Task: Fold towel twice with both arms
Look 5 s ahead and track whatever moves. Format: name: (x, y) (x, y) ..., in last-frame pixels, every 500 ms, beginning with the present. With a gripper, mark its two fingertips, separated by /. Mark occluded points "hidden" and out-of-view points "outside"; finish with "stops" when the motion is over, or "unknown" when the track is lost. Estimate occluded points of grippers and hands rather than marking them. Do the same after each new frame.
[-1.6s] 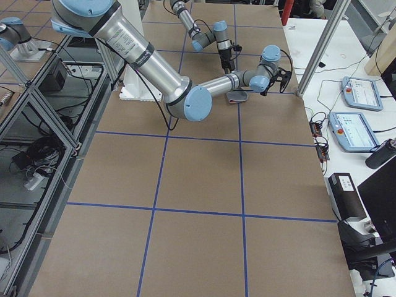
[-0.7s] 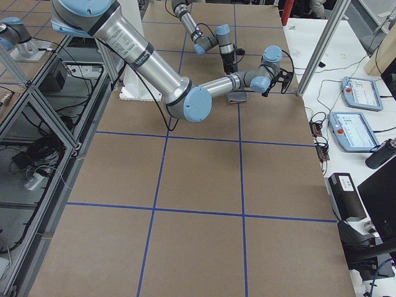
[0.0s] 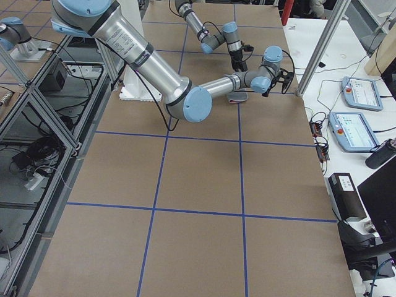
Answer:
grey and pink towel: (235, 90) (235, 90) (235, 90) (235, 90) (235, 90) (235, 90) (235, 90) (235, 90) (236, 93) (237, 96) (229, 97)
robot's left gripper: (237, 75)/(243, 77) (244, 72)/(250, 74) (249, 65)/(256, 66) (249, 63)/(256, 64) (249, 62)/(256, 63) (249, 62)/(256, 63) (249, 62)/(256, 63) (249, 62)/(257, 63) (250, 62)/(257, 62) (251, 60)/(258, 60) (253, 56)/(261, 56)
robot's right gripper: (273, 82)/(266, 95) (269, 83)/(262, 96) (253, 86)/(247, 99) (239, 87)/(234, 99) (233, 89)/(229, 101) (233, 91)/(228, 102) (233, 93)/(229, 103) (232, 96)/(229, 103) (233, 97)/(233, 97) (237, 98)/(237, 98) (227, 97)/(227, 98)

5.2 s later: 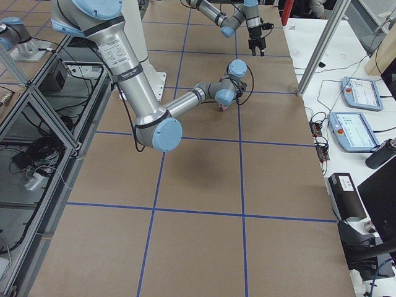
grey and pink towel: (225, 97) (212, 90) stops
robot's left gripper: (254, 55)/(261, 56) (254, 55)/(261, 55) (253, 55)/(260, 56) (244, 53)/(251, 53) (228, 55)/(236, 54) (203, 66)/(210, 67) (186, 75)/(191, 77) (182, 79)/(187, 81) (183, 80)/(187, 83) (186, 81)/(190, 83) (188, 81)/(191, 82)
robot's right gripper: (218, 91)/(218, 91) (200, 78)/(200, 78) (197, 71)/(195, 76) (213, 64)/(207, 76) (230, 72)/(225, 85) (236, 76)/(231, 91) (237, 77)/(232, 91) stops

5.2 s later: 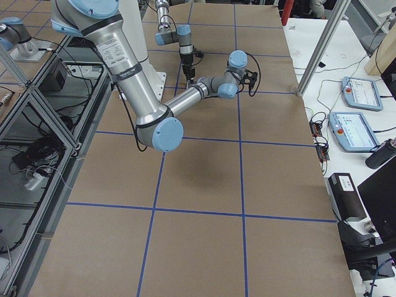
grey and pink towel: (210, 90) (210, 90) (210, 90) (213, 89) (217, 89) (220, 88) stops
robot's left gripper: (188, 81)/(191, 83) (188, 82)/(191, 83) (190, 83)/(190, 83) (202, 77)/(202, 77) (213, 78)/(214, 78) (220, 79)/(220, 79) (224, 80)/(225, 80) (228, 83)/(228, 83) (228, 84)/(228, 84) (226, 83)/(231, 84) (231, 76)/(240, 77)

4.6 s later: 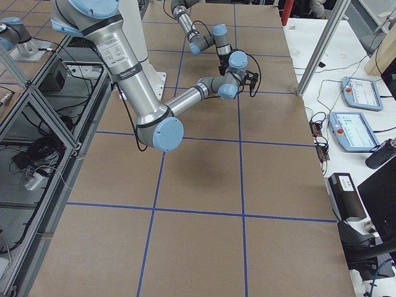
robot's left gripper: (227, 82)/(233, 83) (233, 73)/(243, 73) (235, 63)/(244, 64) stops
robot's right gripper: (238, 82)/(234, 96) (238, 80)/(234, 94) (234, 76)/(233, 90) (225, 77)/(227, 90) (224, 81)/(227, 92) (226, 84)/(228, 90) (226, 86)/(228, 92) (226, 87)/(227, 92) (224, 87)/(226, 93) stops

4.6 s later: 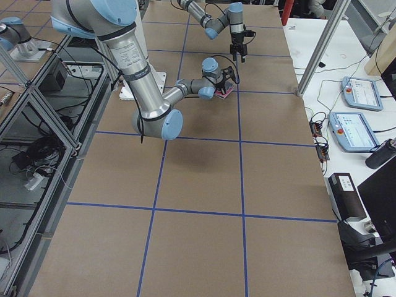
robot's left gripper: (234, 61)/(242, 62) (234, 61)/(242, 62) (234, 61)/(242, 62) (234, 61)/(242, 62) (234, 61)/(242, 63) (234, 61)/(242, 63) (236, 59)/(243, 60) (239, 50)/(246, 51) (240, 46)/(247, 47) stops
robot's right gripper: (224, 90)/(225, 91) (226, 89)/(226, 89) (229, 91)/(229, 91) (228, 92)/(229, 92) (226, 93)/(226, 93) (224, 90)/(226, 95) (228, 77)/(231, 90) (228, 74)/(229, 86) (223, 79)/(224, 83) (222, 76)/(224, 83) (223, 74)/(224, 81)

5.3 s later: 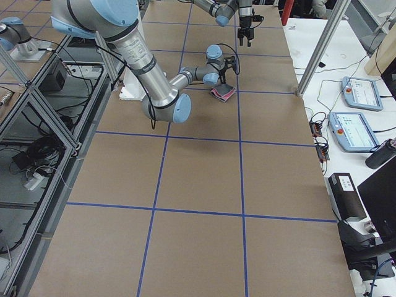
robot's left gripper: (241, 45)/(248, 46) (241, 45)/(248, 46) (241, 43)/(248, 44) (241, 28)/(245, 30) (240, 10)/(240, 13) outside outside outside outside stops
robot's right gripper: (223, 73)/(224, 81) (222, 72)/(224, 81) (230, 63)/(231, 75) (244, 64)/(244, 78) (259, 93)/(261, 108) (264, 132)/(270, 148) (253, 164)/(258, 181) (235, 180)/(236, 201) (217, 191)/(217, 212) (221, 189)/(220, 212) (222, 180)/(221, 202)

